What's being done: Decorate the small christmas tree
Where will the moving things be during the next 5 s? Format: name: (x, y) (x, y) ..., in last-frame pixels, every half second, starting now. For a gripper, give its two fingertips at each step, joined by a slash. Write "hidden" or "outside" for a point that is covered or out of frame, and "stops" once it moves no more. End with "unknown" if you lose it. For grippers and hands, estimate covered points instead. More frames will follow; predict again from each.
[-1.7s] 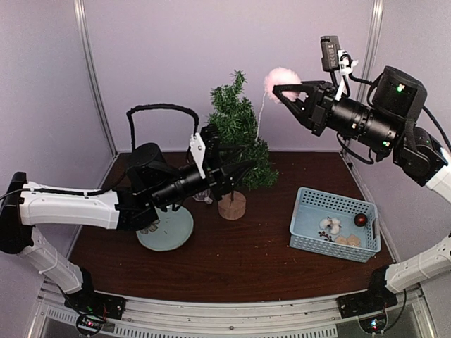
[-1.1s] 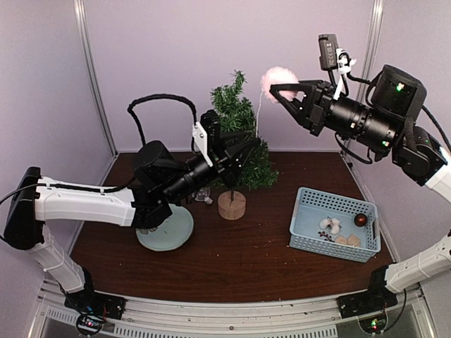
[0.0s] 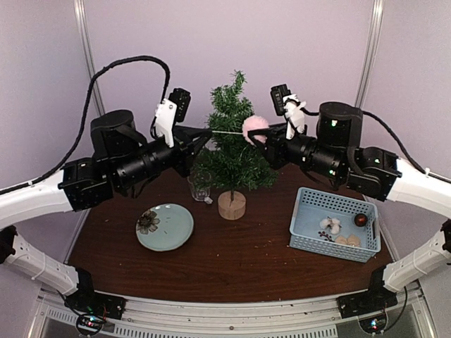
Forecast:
pink pom-pom ornament: (255, 130) (249, 139) (243, 147) (246, 149) (243, 150) (241, 151) stops
robot's left gripper: (210, 133)/(210, 133) (204, 150)/(204, 151) (205, 150)/(205, 150) (210, 154)/(210, 154) (211, 165)/(212, 165) (214, 175)/(214, 175) (227, 166)/(228, 166) (232, 156)/(232, 156) (226, 150)/(226, 150) (223, 147)/(223, 147) (221, 150)/(221, 150)
robot's right gripper: (250, 133)/(256, 131) (243, 146)/(249, 144) (239, 151)/(245, 149) (242, 154)/(248, 152) (240, 155)/(246, 153) (237, 157)/(242, 155) stops

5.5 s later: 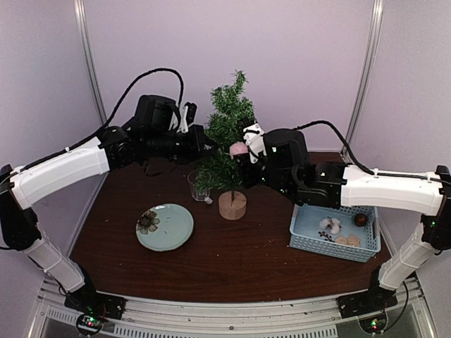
pink pom-pom ornament: (240, 152) (240, 152) (240, 152) (242, 155) (247, 157) (248, 158) (248, 159) (248, 159) (244, 160) (232, 159) (224, 155)
robot's left gripper: (217, 147)/(217, 147) (211, 148)/(211, 148) (214, 153)/(214, 153) (216, 156)/(216, 156) (213, 157)/(218, 155) (196, 155)/(210, 150) (181, 180)/(194, 175) (195, 188)/(204, 186) (195, 184)/(195, 184) (191, 177)/(191, 177) (196, 170)/(196, 170)
robot's right gripper: (236, 158)/(242, 155) (236, 158)/(242, 155) (236, 158)/(242, 155) (238, 161)/(246, 157) (236, 161)/(259, 152) (241, 151)/(272, 140) (279, 140)/(303, 137) (278, 160)/(293, 162) (266, 156)/(281, 160) (262, 149)/(275, 153) (259, 152)/(261, 153)

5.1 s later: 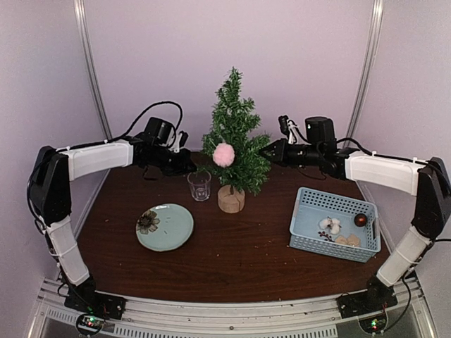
white cotton boll ornament: (330, 225) (330, 225) (330, 225) (330, 225) (330, 225) (330, 225) (329, 224) (327, 198) (319, 154) (261, 161) (242, 171)
small christmas tree: (234, 145) (238, 146) (241, 146) stops
robot's left gripper: (196, 170)/(196, 170) (203, 168)/(203, 168) (211, 164)/(211, 164) (205, 162)/(216, 158) (164, 144)/(184, 136) (147, 150)/(168, 144) (144, 151)/(166, 144) (145, 153)/(166, 147) stops
robot's right gripper: (260, 153)/(260, 153) (258, 161)/(258, 162) (254, 166)/(257, 168) (267, 158)/(280, 163) (325, 166)/(342, 171) (334, 222)/(346, 223) (333, 226)/(342, 227) (338, 215)/(338, 215) (329, 157)/(329, 157) (261, 168)/(261, 168) (248, 175)/(248, 175)

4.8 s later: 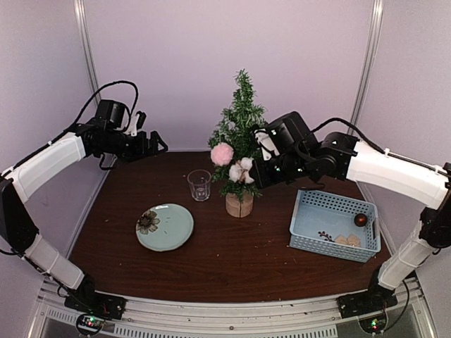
pink pom-pom ornament: (222, 154) (223, 152) (224, 153) (225, 155) (225, 155) (225, 155) (225, 155) (222, 152) (219, 149) (216, 146) (217, 145)
white cotton boll ornament: (242, 170) (241, 171) (242, 173) (244, 174) (245, 174) (245, 174) (245, 174) (239, 174) (231, 173) (224, 172) (221, 171)
robot's left gripper: (147, 155)/(168, 149) (146, 156)/(167, 150) (146, 159)/(167, 153) (158, 175)/(177, 173) (199, 184)/(210, 183) (213, 185)/(220, 184) (218, 184)/(221, 183) (217, 177)/(217, 177) (209, 170)/(209, 170) (211, 164)/(211, 164) (211, 163)/(211, 163)
robot's right gripper: (251, 174)/(251, 174) (245, 172)/(250, 171) (247, 169)/(260, 166) (274, 165)/(291, 163) (287, 155)/(299, 158) (280, 159)/(290, 162) (276, 166)/(280, 169) (274, 176)/(274, 176) (266, 184)/(266, 184) (259, 187)/(259, 187) (249, 190)/(251, 191)

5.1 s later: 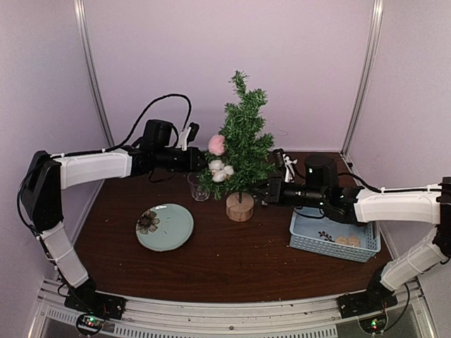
dark red ball ornament: (360, 220) (360, 220) (360, 220) (360, 220) (360, 220) (360, 220) (358, 221) (348, 213) (329, 196) (303, 172) (282, 146)
robot's left gripper: (210, 163)/(211, 163) (193, 159)/(204, 158) (164, 163)/(184, 161) (163, 165)/(183, 163) (165, 165)/(186, 163) (166, 157)/(186, 155) (166, 155)/(186, 153) (168, 157)/(188, 156) (162, 163)/(182, 166) (168, 169)/(186, 181) (188, 173)/(200, 190)
robot's right gripper: (250, 189)/(253, 190) (264, 182)/(276, 184) (322, 163)/(337, 168) (348, 198)/(366, 200) (356, 209)/(370, 208) (356, 215)/(371, 211) (352, 222)/(366, 219) (345, 224)/(357, 221) (322, 198)/(333, 200) (297, 173)/(304, 175) (274, 142)/(276, 148)

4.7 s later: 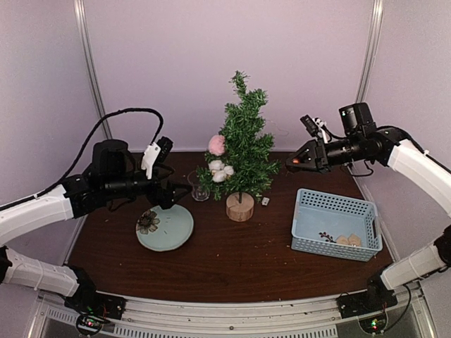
dark red ball ornament: (294, 163) (274, 134) (258, 137) (252, 134) (253, 128) (262, 121) (264, 118) (260, 116) (258, 114) stops
robot's left gripper: (175, 171)/(191, 189) (200, 168)/(209, 183) (221, 159)/(230, 174) (235, 145)/(245, 157) (246, 143)/(246, 143) (250, 135)/(250, 135) (250, 137)/(250, 137) (247, 136)/(247, 136) (247, 134)/(247, 134) (246, 131)/(246, 131) (241, 128)/(241, 128)
robot's right gripper: (287, 163)/(292, 166) (269, 132)/(270, 139) (254, 133)/(253, 141) (246, 131)/(244, 140) (247, 123)/(245, 133) (259, 115)/(257, 125) (261, 115)/(260, 126) (257, 109)/(256, 120) (254, 108)/(253, 118) stops

